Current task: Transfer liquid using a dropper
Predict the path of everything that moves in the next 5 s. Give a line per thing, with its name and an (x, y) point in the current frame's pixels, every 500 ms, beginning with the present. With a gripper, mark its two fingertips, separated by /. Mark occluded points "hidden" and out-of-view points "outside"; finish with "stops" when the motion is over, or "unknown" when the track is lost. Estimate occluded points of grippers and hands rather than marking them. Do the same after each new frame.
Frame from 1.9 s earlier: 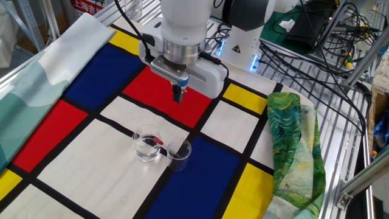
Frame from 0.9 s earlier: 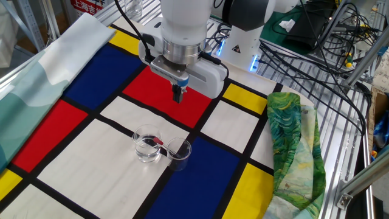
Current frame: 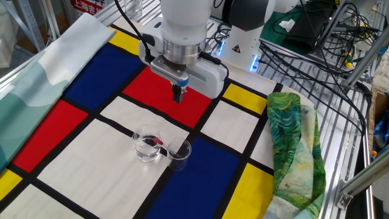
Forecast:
gripper: (177, 100)/(177, 100) (177, 99)/(177, 99) (177, 101)/(177, 101) (174, 105)/(174, 105) (173, 113)/(173, 113) (172, 116)/(172, 116) (172, 117)/(172, 117) (172, 117)/(172, 117) (172, 117)/(172, 117) (172, 125)/(172, 125) (170, 134)/(170, 134)

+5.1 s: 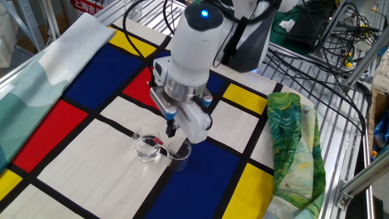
gripper: (170, 135)/(170, 135) (166, 140)/(166, 140) (166, 140)/(166, 140) (166, 140)/(166, 140) (166, 140)/(166, 140) (159, 134)/(172, 158) (159, 136)/(172, 160) (157, 139)/(169, 163) stops

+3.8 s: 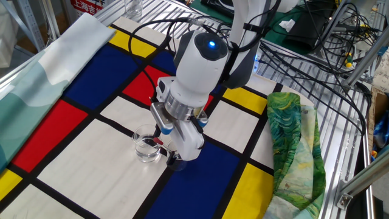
glass dropper with red bulb: (168, 149) (168, 150) (168, 150) (169, 151) (169, 151) (169, 152) (170, 151) (169, 145) (164, 134) (156, 129) (145, 129)
gripper: (157, 139)/(169, 163) (156, 140)/(169, 164) (156, 140)/(169, 164) (156, 140)/(169, 164) (156, 140)/(169, 164) (156, 140)/(169, 164) (162, 151)/(163, 152) (161, 146)/(162, 147) (157, 132)/(158, 133) (148, 128)/(149, 130) (136, 129)/(137, 130)

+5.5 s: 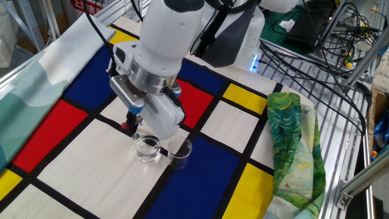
glass dropper with red bulb: (139, 130) (142, 134) (145, 137) (148, 141) (148, 142) (149, 142) (147, 142) (142, 141) (137, 139) stops
gripper: (128, 130)/(129, 132) (128, 133)/(129, 135) (135, 140)/(136, 141) (141, 140)/(142, 141) (143, 139)/(144, 140) (143, 139)/(143, 141) (144, 141)/(145, 142) (144, 141)/(145, 142) (144, 141)/(145, 142) (144, 141)/(145, 142) (137, 131)/(155, 153)

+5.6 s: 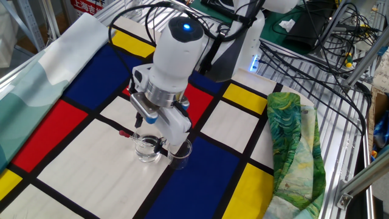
gripper: (139, 129)/(156, 150) (138, 127)/(155, 149) (137, 124)/(153, 145) (133, 123)/(149, 144) (130, 123)/(146, 143) (127, 122)/(144, 143) (126, 123)/(143, 144) (123, 124)/(141, 144) (121, 124)/(138, 144) (119, 125)/(135, 146) (118, 125)/(133, 146)

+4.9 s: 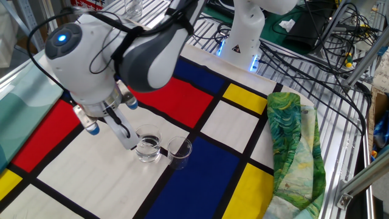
gripper: (118, 126)/(133, 146) (118, 125)/(133, 146) (118, 125)/(133, 146) (119, 127)/(132, 144) (123, 133)/(123, 133) (123, 133)/(123, 133) (123, 133)/(123, 133) (123, 133)/(123, 133) (122, 131)/(124, 134) (118, 123)/(132, 144) (119, 124)/(133, 144)

